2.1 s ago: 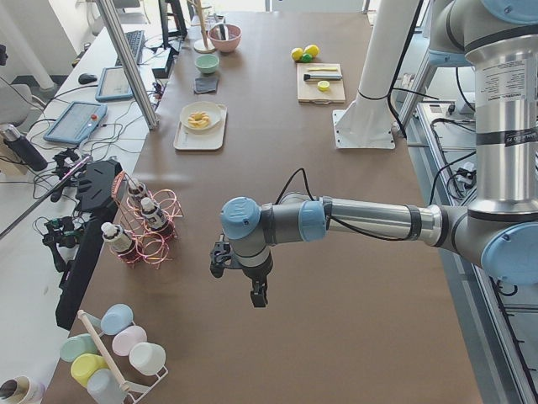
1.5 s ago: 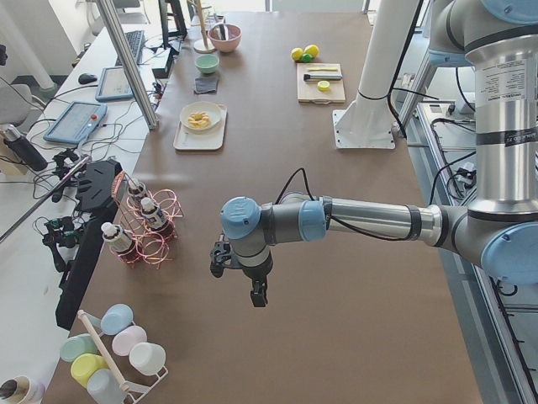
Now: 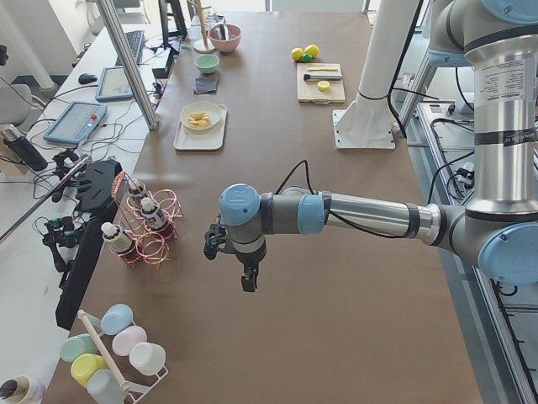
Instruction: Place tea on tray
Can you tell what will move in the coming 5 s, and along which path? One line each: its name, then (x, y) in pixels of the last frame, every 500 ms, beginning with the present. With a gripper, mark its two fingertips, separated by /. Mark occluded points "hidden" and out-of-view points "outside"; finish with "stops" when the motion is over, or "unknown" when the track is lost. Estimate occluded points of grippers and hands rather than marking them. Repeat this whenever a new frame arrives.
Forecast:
robot's left gripper: (253, 287)/(258, 257) (235, 283)/(245, 254) (215, 263)/(229, 236) (184, 226)/(199, 201) (160, 214)/(173, 192) (150, 209)/(158, 196) (144, 206)/(151, 193) (142, 207)/(149, 193) stops
robot's right gripper: outside outside outside outside (265, 6)/outside stops

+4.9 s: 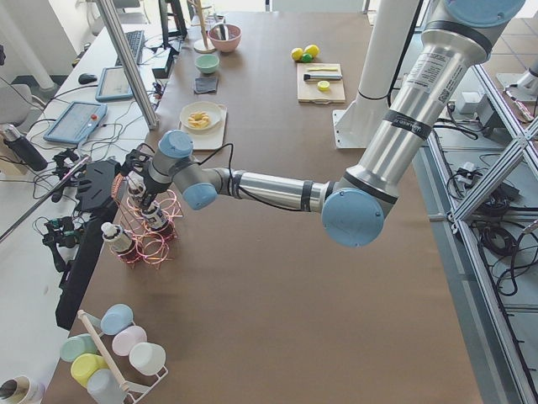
tea bottle with white cap: (156, 218) (156, 218) (154, 213) (150, 207) (148, 199) (166, 167) (184, 135) (215, 114) (238, 107) (256, 109) (270, 112)
robot's left gripper: (143, 208)/(149, 197) (143, 209)/(149, 198) (143, 208)/(148, 199) (138, 202)/(142, 195) (132, 186)/(136, 178) (138, 156)/(142, 147) (169, 116)/(174, 108) (205, 92)/(211, 85) (233, 89)/(237, 84) (260, 86)/(264, 81) (266, 95)/(270, 91)
robot's right gripper: (264, 6)/(259, 0) (264, 6)/(259, 0) (264, 6)/(259, 0) (264, 6)/outside (264, 6)/(260, 0) (264, 6)/(260, 0) (264, 4)/outside (256, 13)/(247, 8) (252, 27)/(242, 23) (252, 39)/(241, 34) (252, 44)/(241, 39)

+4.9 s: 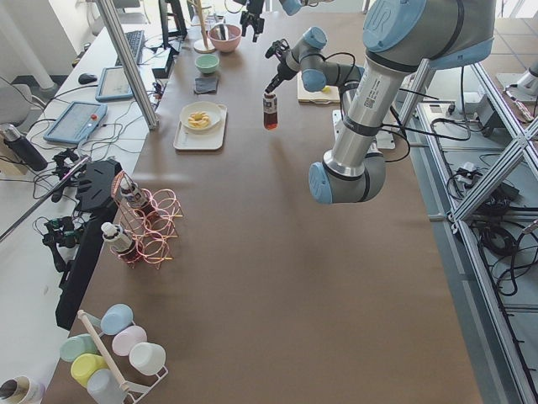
robot's left gripper: (266, 93)/(270, 89) (266, 97)/(269, 93) (266, 98)/(269, 94) (266, 99)/(269, 95) (264, 99)/(273, 90) (259, 97)/(269, 83) (239, 139)/(248, 121) (233, 201)/(246, 182) (233, 218)/(247, 198) stops
robot's right gripper: (252, 44)/(241, 38) (252, 45)/(241, 39) (253, 47)/(242, 41) (253, 47)/(242, 42) (253, 47)/(242, 42) (253, 54)/(242, 48) (259, 71)/(248, 64) (271, 85)/(258, 78) (276, 94)/(264, 85) (276, 99)/(265, 90) (275, 100)/(265, 91)

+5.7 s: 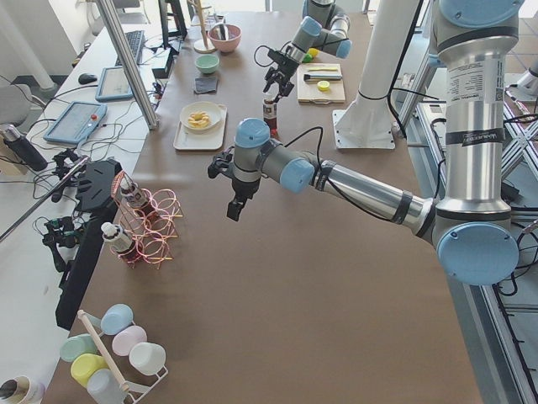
tea bottle with white cap: (270, 116) (267, 114) (263, 112) (257, 110) (243, 109) (221, 110) (212, 115) (203, 120) (195, 125) stops
robot's left gripper: (235, 219)/(248, 200) (235, 219)/(248, 199) (235, 218)/(248, 198) (236, 231)/(247, 208) (255, 280)/(260, 251) (272, 300)/(274, 270) (277, 307)/(277, 275) stops
robot's right gripper: (273, 103)/(263, 94) (270, 102)/(262, 95) (265, 99)/(261, 95) (255, 92)/(251, 88) (239, 93)/(235, 89) (213, 95)/(211, 91) (193, 104)/(190, 99) (186, 110)/(184, 106) stops

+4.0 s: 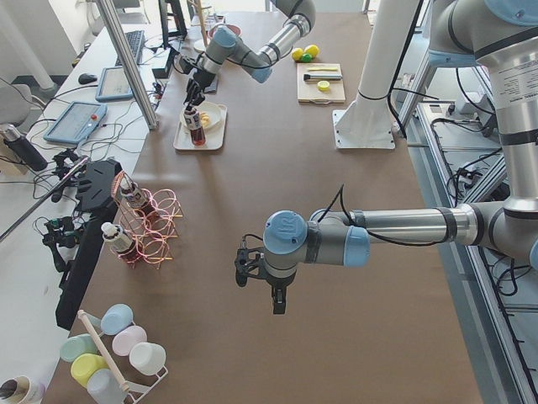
robot's right gripper: (186, 111)/(184, 106) (187, 112)/(184, 107) (186, 111)/(184, 107) (187, 110)/(183, 100) (189, 91)/(187, 81) (209, 55)/(209, 47) (241, 31)/(242, 23) (270, 13)/(268, 5) (279, 7)/outside stops

